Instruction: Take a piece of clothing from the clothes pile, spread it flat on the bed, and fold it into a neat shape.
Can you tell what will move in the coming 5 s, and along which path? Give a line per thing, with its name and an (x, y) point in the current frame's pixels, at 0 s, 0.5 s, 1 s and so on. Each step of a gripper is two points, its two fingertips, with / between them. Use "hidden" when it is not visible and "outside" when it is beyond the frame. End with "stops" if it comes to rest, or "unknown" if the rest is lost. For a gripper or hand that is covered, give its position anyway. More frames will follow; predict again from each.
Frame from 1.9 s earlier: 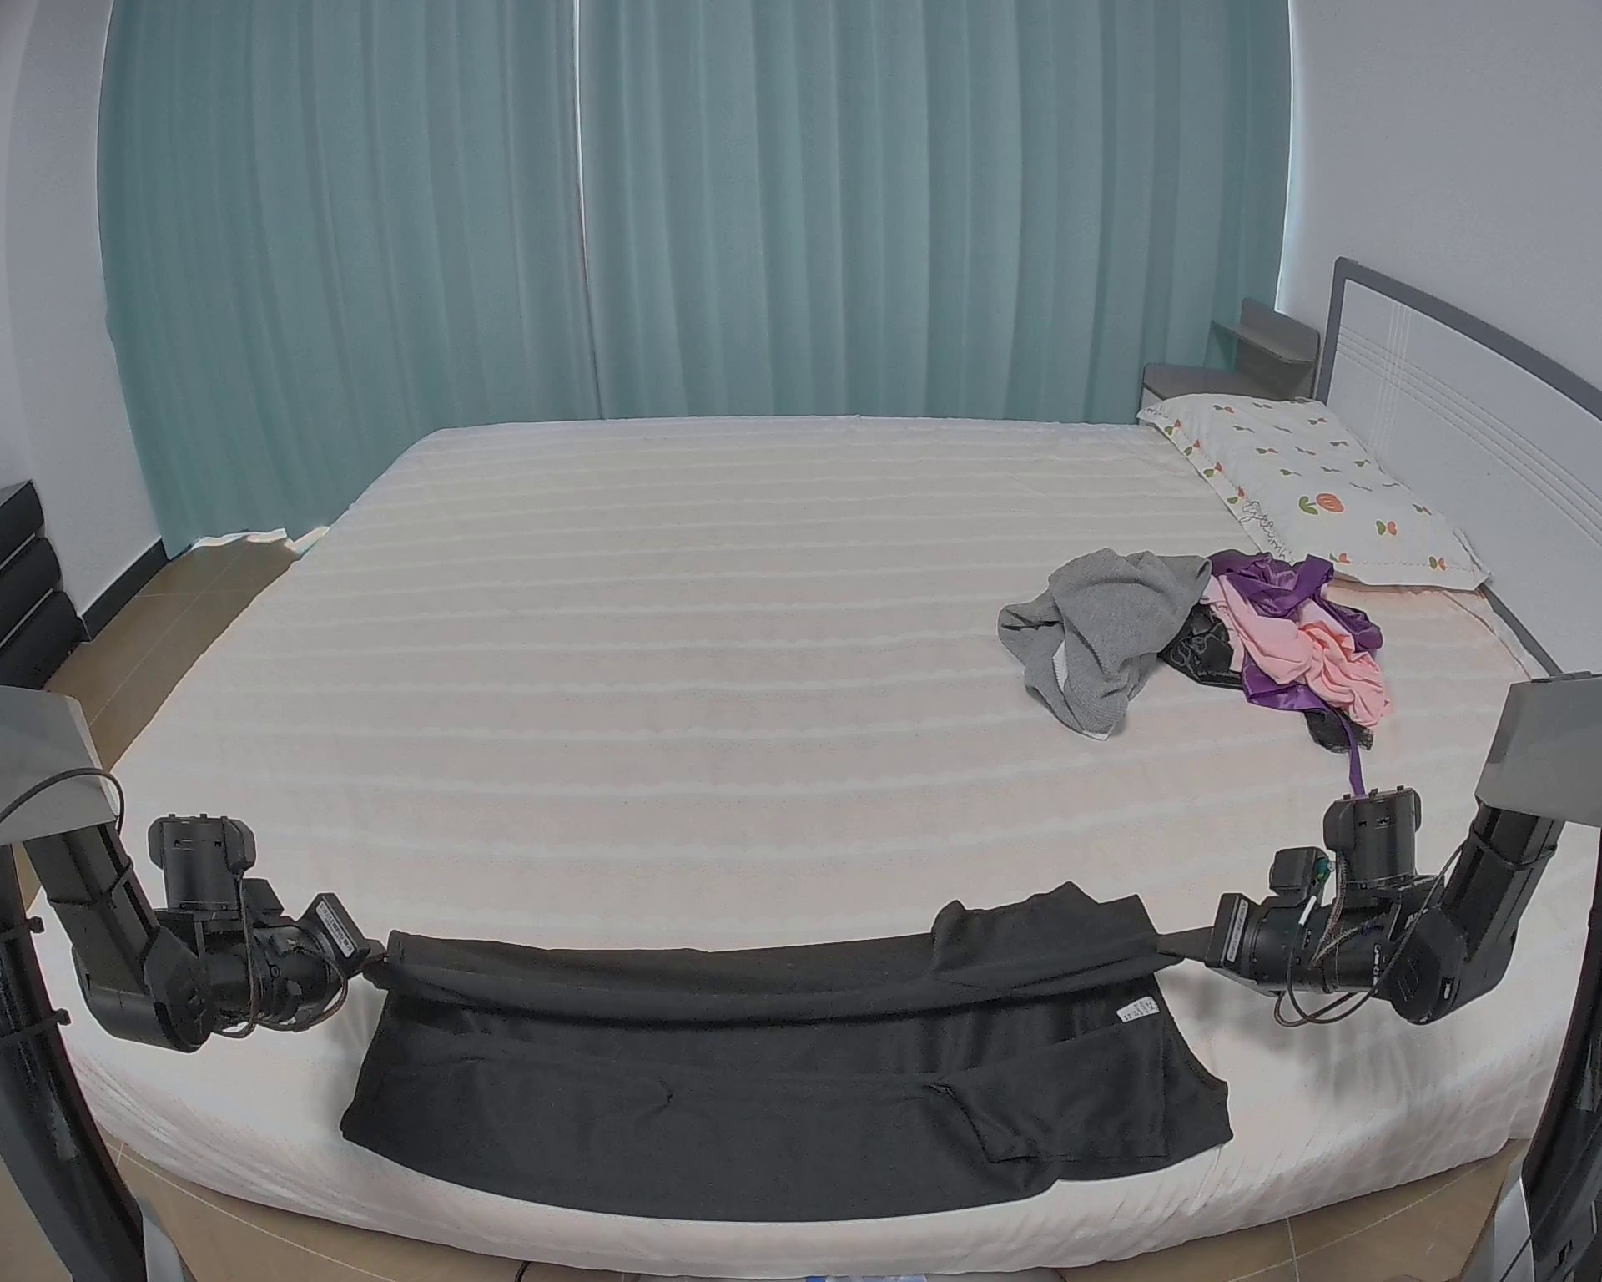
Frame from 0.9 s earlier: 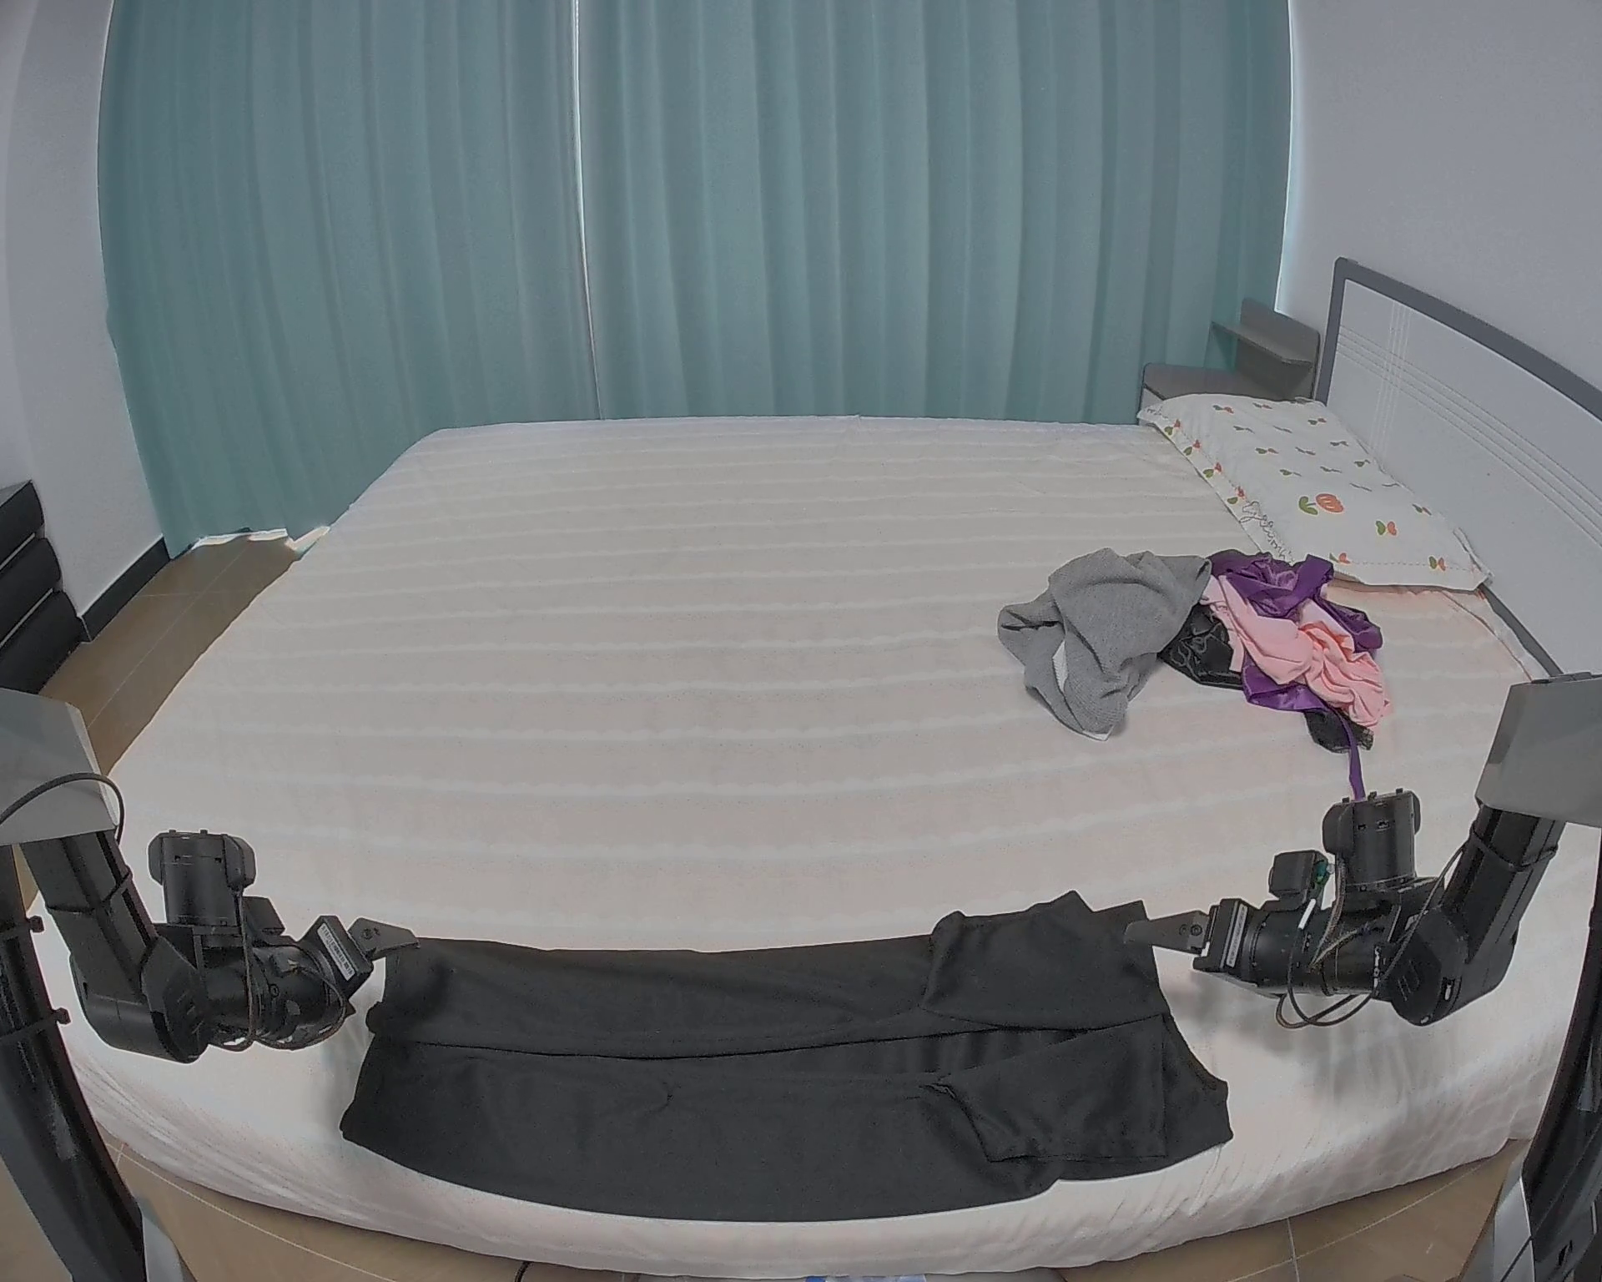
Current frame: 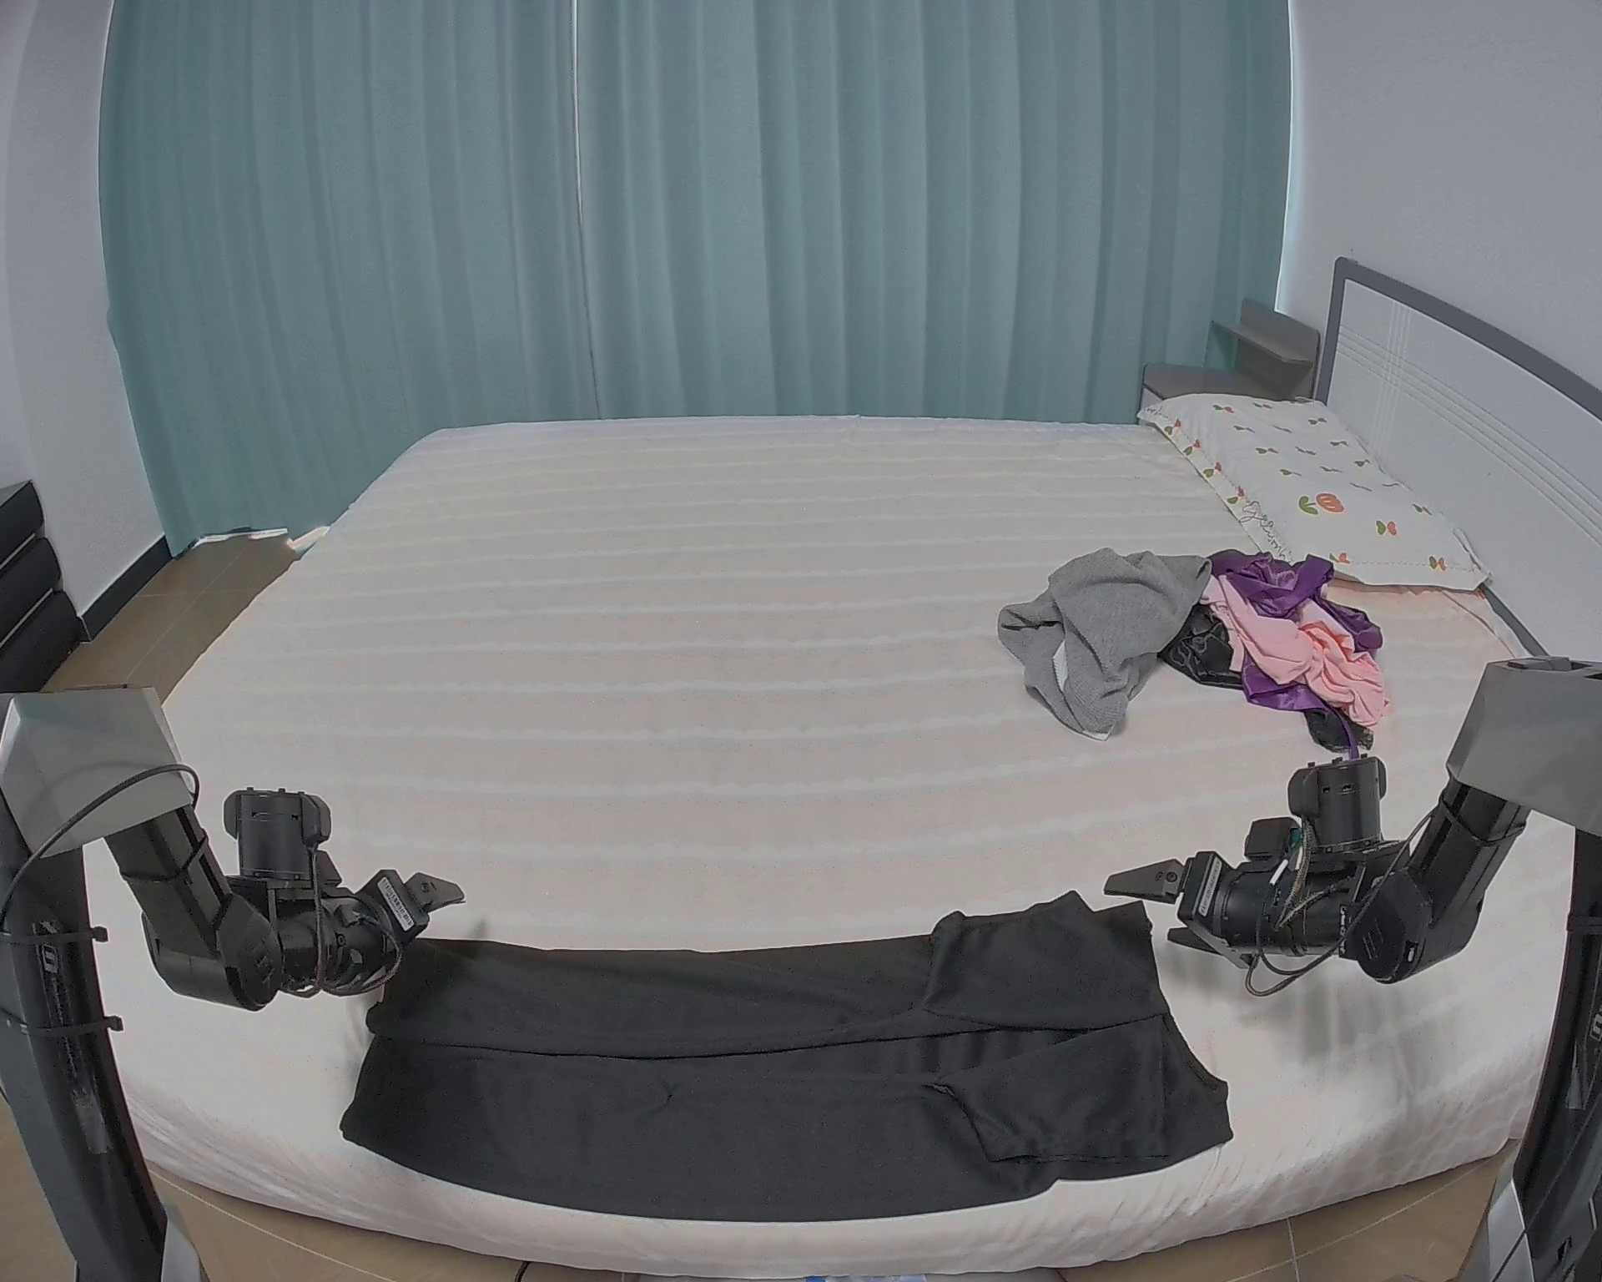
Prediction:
robot's left gripper: (389, 955)/(456, 896) (387, 919)/(390, 915) (383, 930)/(392, 917) (378, 943)/(429, 871) (405, 939)/(408, 936) (377, 930)/(380, 926) (363, 917)/(366, 913) (374, 921)/(376, 917) (374, 926)/(377, 922) (374, 928)/(376, 924) (365, 965)/(416, 898)
robot's right gripper: (1111, 886)/(1173, 934) (1110, 897)/(1173, 944) (1106, 905)/(1169, 952) (1104, 906)/(1167, 953) (1104, 906)/(1167, 952) (1104, 906)/(1167, 952) (1107, 896)/(1171, 942) (1101, 895)/(1164, 939) (1141, 904)/(1146, 907) (1141, 884)/(1162, 901) (1122, 869)/(1184, 924)

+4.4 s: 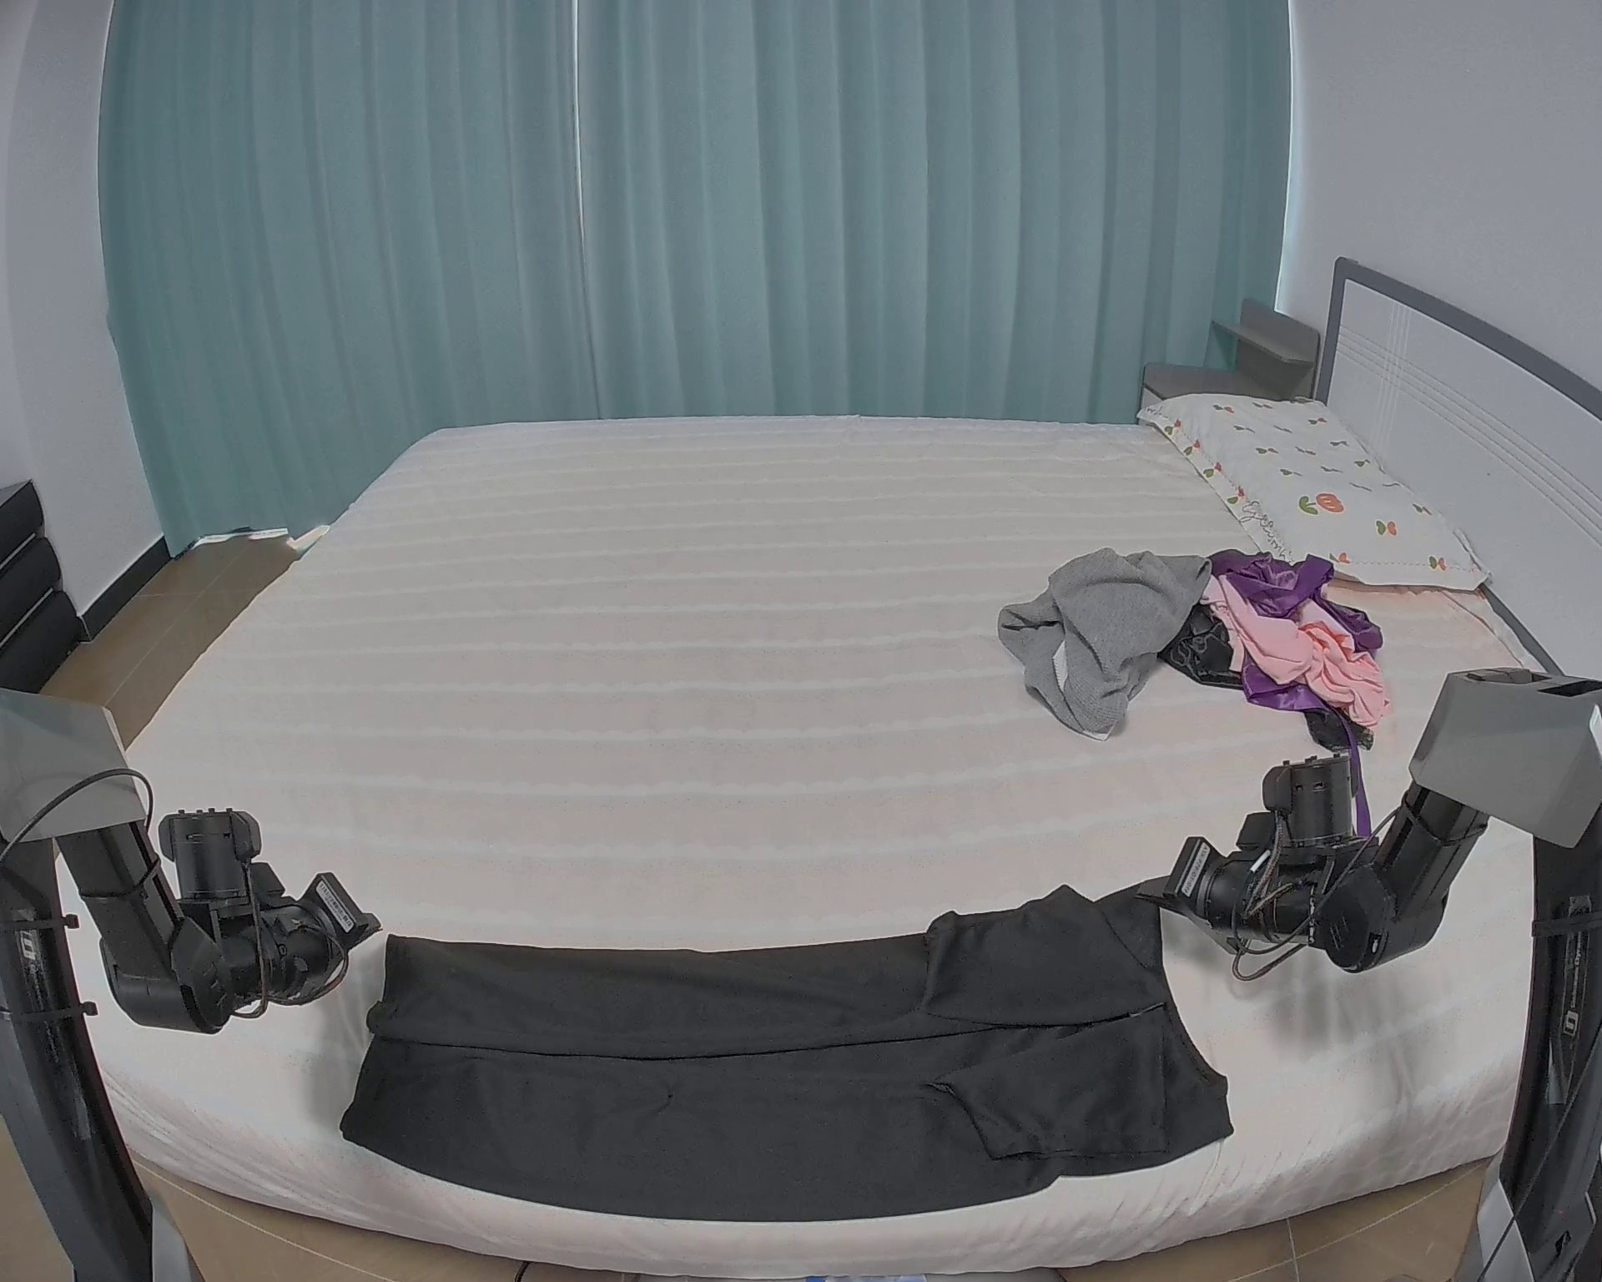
black short-sleeved shirt: (793, 1064) (793, 1064) (793, 1064) (793, 1064) (792, 1062) (791, 1062) (792, 1061) (792, 1059) (793, 1057) (793, 1053) (792, 1032)
robot's left gripper: (374, 927)/(377, 923) (357, 960)/(402, 903) (389, 945)/(449, 893) (400, 946)/(465, 903) (407, 937)/(411, 935) (399, 922)/(403, 919) (403, 918)/(407, 915) (403, 909)/(407, 905) (381, 932)/(428, 879) (350, 960)/(394, 884) (348, 1027)/(391, 947)
robot's right gripper: (1147, 890)/(1154, 896) (1121, 869)/(1184, 923) (1121, 873)/(1184, 927) (1121, 872)/(1184, 927) (1121, 877)/(1184, 931) (1090, 885)/(1155, 936) (1118, 907)/(1124, 912) (1139, 887)/(1143, 890) (1117, 873)/(1162, 909) (1122, 827)/(1184, 885) (1157, 881)/(1218, 946)

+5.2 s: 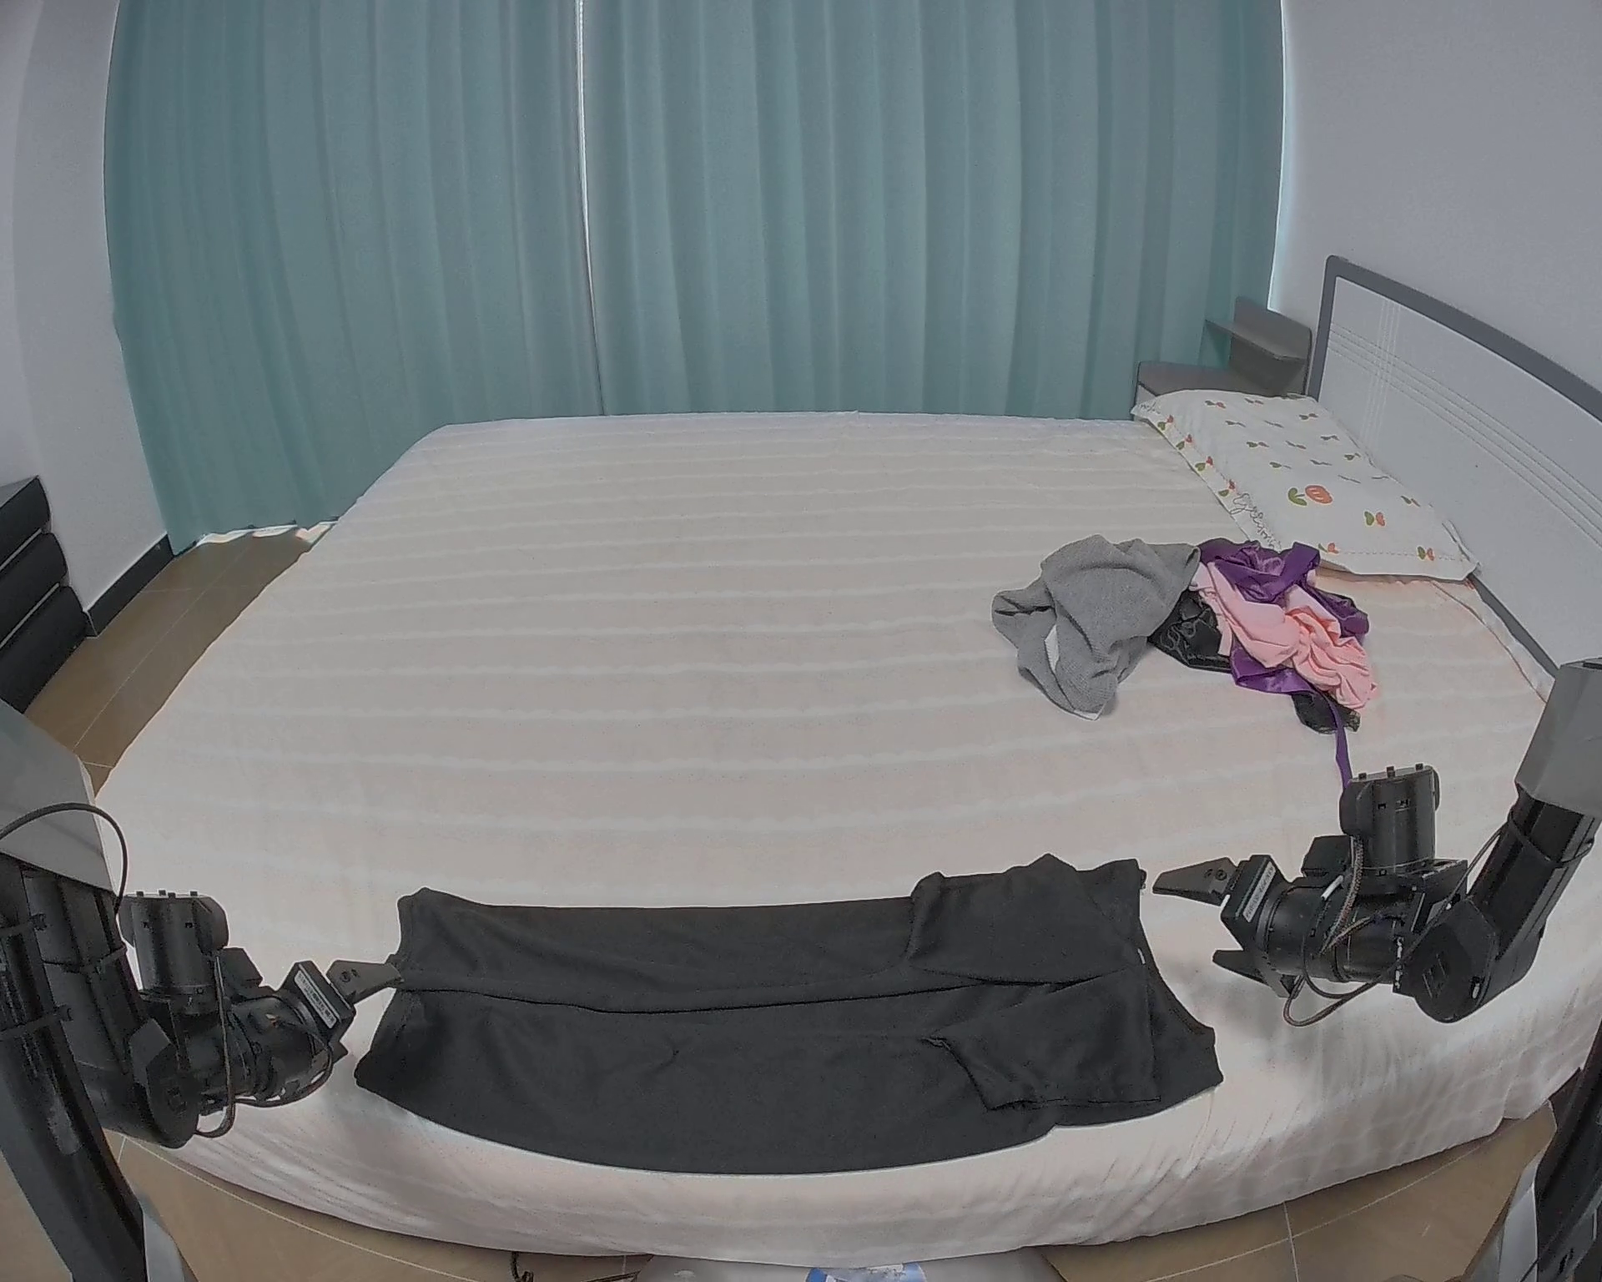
robot's left gripper: (344, 1048)/(396, 977) (362, 1068)/(399, 1035) (362, 1079)/(366, 1076) (355, 1096)/(360, 1093) (318, 1107)/(386, 1065) (337, 1009)/(402, 951) (377, 1006)/(446, 967) (381, 1004)/(385, 1002) stops
robot's right gripper: (1160, 886)/(1218, 955) (1155, 900)/(1212, 968) (1165, 905)/(1221, 973) (1167, 910)/(1223, 977) (1165, 918)/(1222, 985) (1161, 921)/(1217, 987) (1155, 928)/(1212, 993) (1154, 931)/(1211, 996) (1125, 937)/(1187, 992) (1080, 948)/(1149, 988) (1116, 985)/(1120, 986)

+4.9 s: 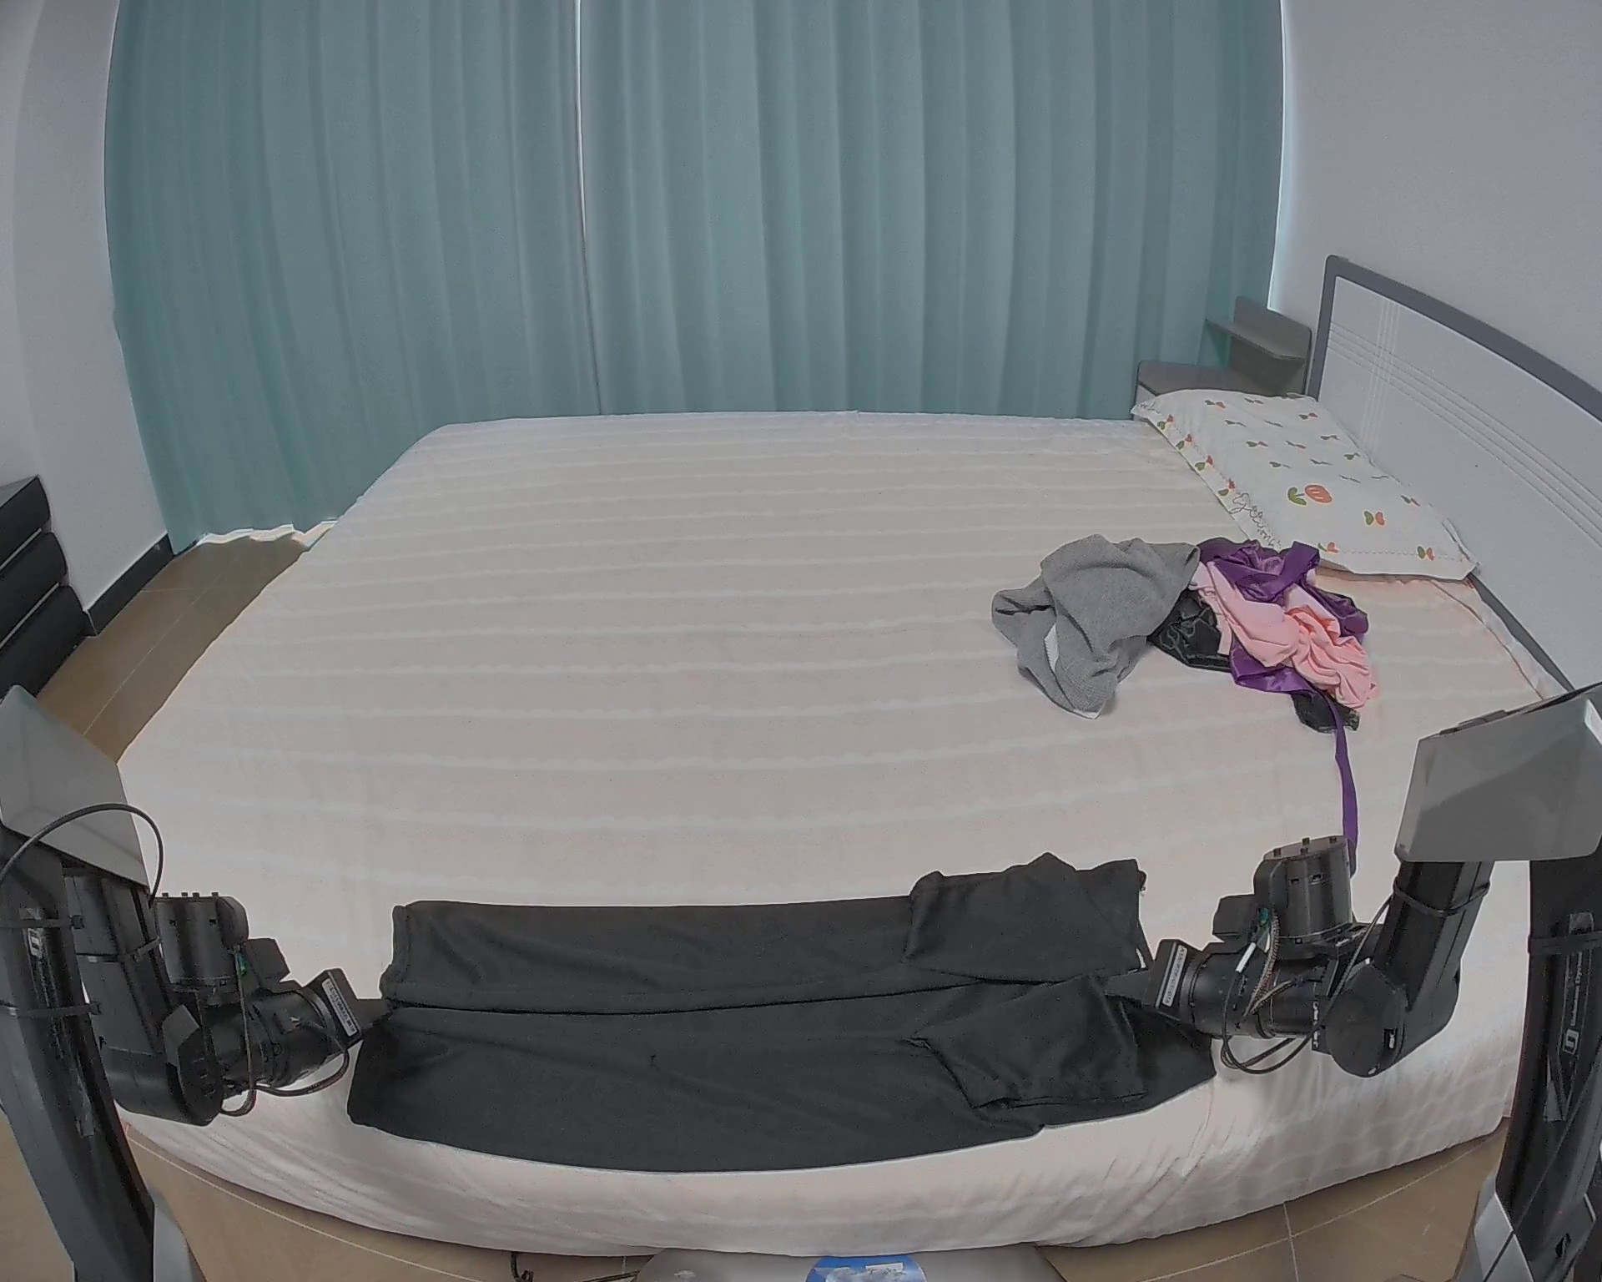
robot's left gripper: (381, 1011)/(384, 1008) (381, 1012)/(385, 1010) (353, 1031)/(416, 986) (365, 944)/(416, 883) (399, 909)/(453, 851) (403, 892)/(406, 889) (397, 898)/(401, 895) (399, 898)/(403, 895) (399, 899)/(403, 896) (398, 899)/(401, 896) (388, 908)/(412, 883)
robot's right gripper: (1111, 985)/(1118, 988) (1129, 982)/(1133, 983) (1097, 967)/(1163, 1000) (1112, 933)/(1176, 980) (1107, 927)/(1170, 979) (1108, 921)/(1170, 973) (1104, 885)/(1168, 939) (1089, 843)/(1153, 898) (1104, 867)/(1129, 887) (1132, 861)/(1136, 864) (1128, 859)/(1144, 873)

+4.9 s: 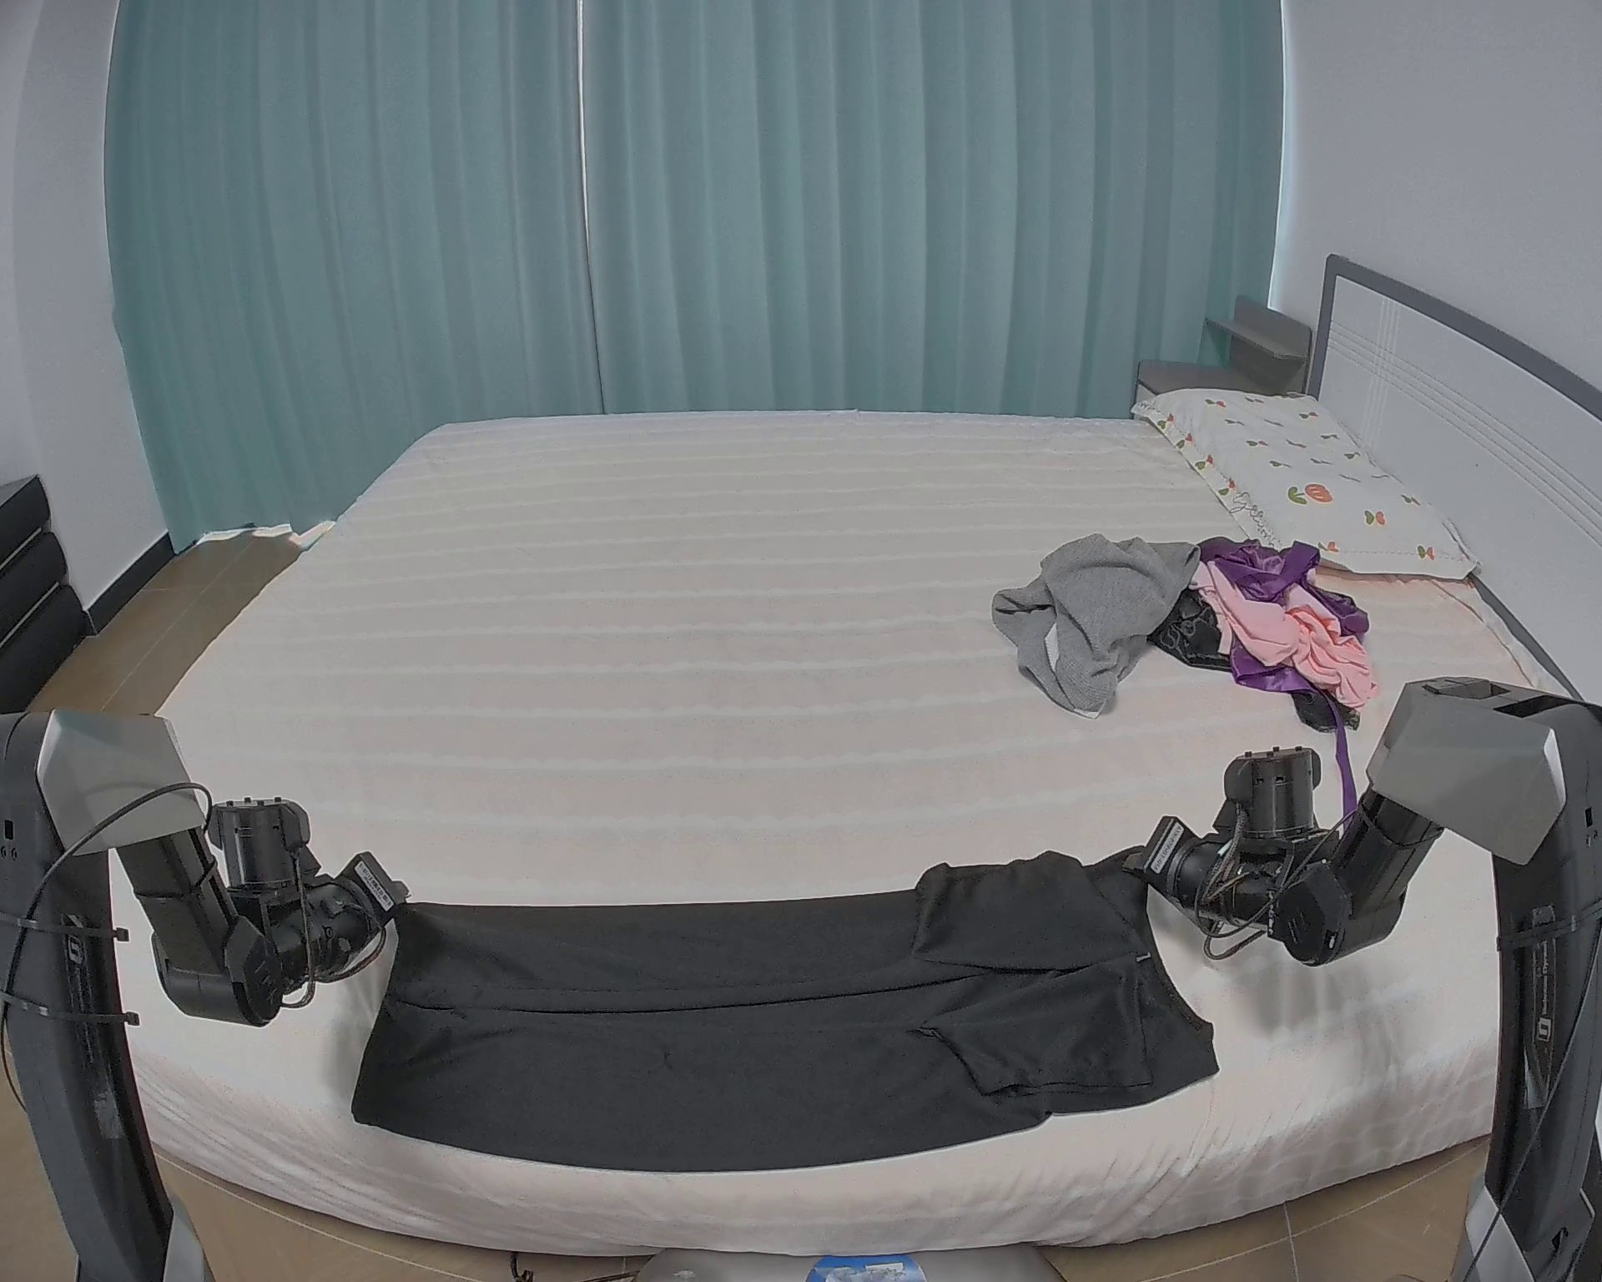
black short-sleeved shirt: (789, 1017) (789, 1017) (789, 1017) (789, 1017) (789, 1017) (789, 1017) (791, 1007) (789, 968) (774, 963) (735, 958) (680, 955)
robot's left gripper: (396, 900)/(404, 891) (374, 921)/(431, 860) (387, 945)/(456, 908) (395, 997)/(474, 978) (405, 1003)/(479, 988) (439, 997)/(445, 996) (438, 981)/(444, 979) (441, 943)/(446, 940) (455, 929)/(460, 926) (496, 890)/(502, 888) (585, 886)/(591, 883)
robot's right gripper: (1134, 864)/(1139, 868) (1126, 812)/(1189, 871) (1162, 841)/(1221, 913) (1166, 860)/(1222, 933) (1165, 872)/(1222, 944) (1167, 871)/(1224, 944) (1172, 870)/(1228, 943) (1170, 870)/(1227, 943) (1168, 869)/(1225, 941) (1164, 873)/(1222, 945) (1155, 880)/(1214, 951)

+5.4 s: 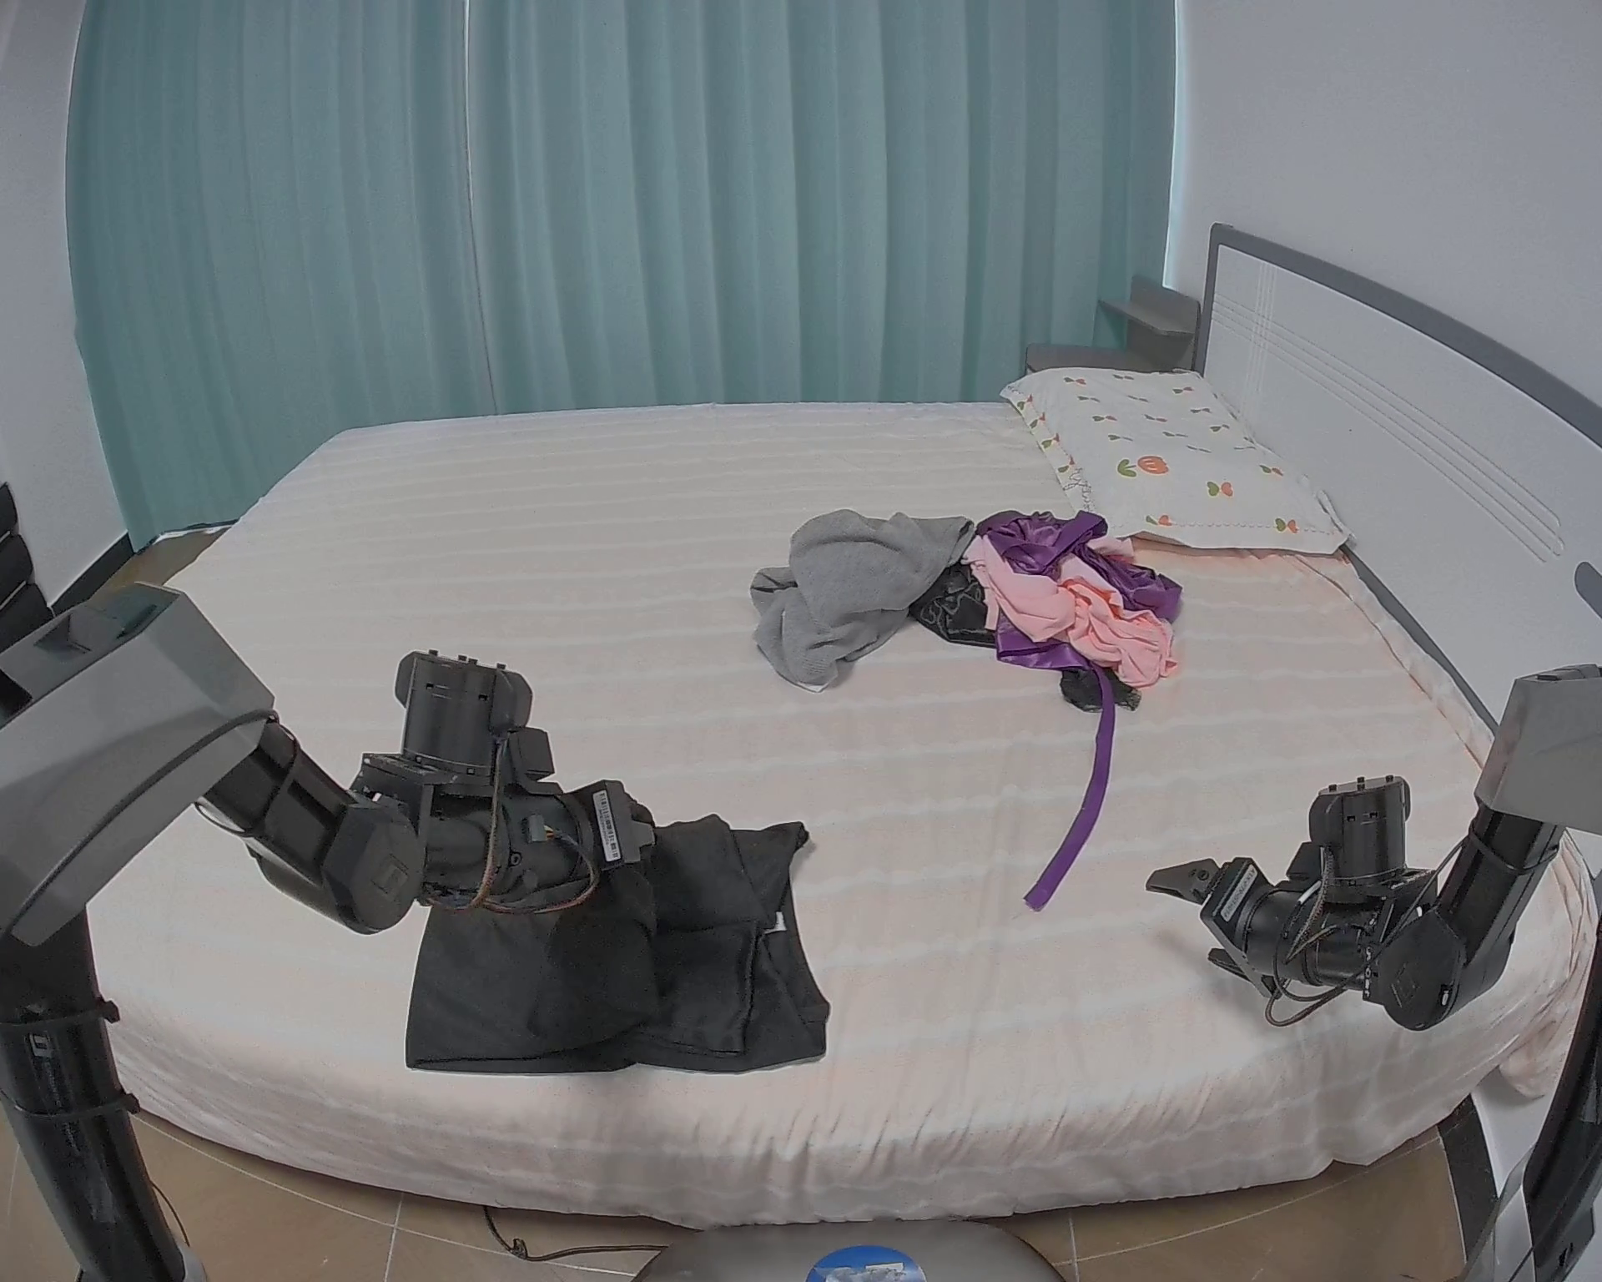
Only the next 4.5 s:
black short-sleeved shirt: (626, 949) (596, 961) (596, 964) (596, 964) (645, 965) (756, 970) (867, 974) (895, 986) stops
robot's left gripper: (641, 840)/(648, 838) (691, 870)/(737, 855) (659, 866)/(759, 814) (535, 913)/(612, 834) (435, 955)/(470, 857) (426, 967)/(462, 872) (428, 983)/(468, 893) stops
robot's right gripper: (1153, 885)/(1213, 954) (1145, 894)/(1206, 962) (1143, 904)/(1205, 971) (1142, 910)/(1204, 977) (1148, 909)/(1210, 976) (1084, 883)/(1162, 935) (969, 906)/(1074, 934) (975, 954)/(1087, 964) (1085, 954)/(1185, 972) (1069, 919)/(1156, 948)

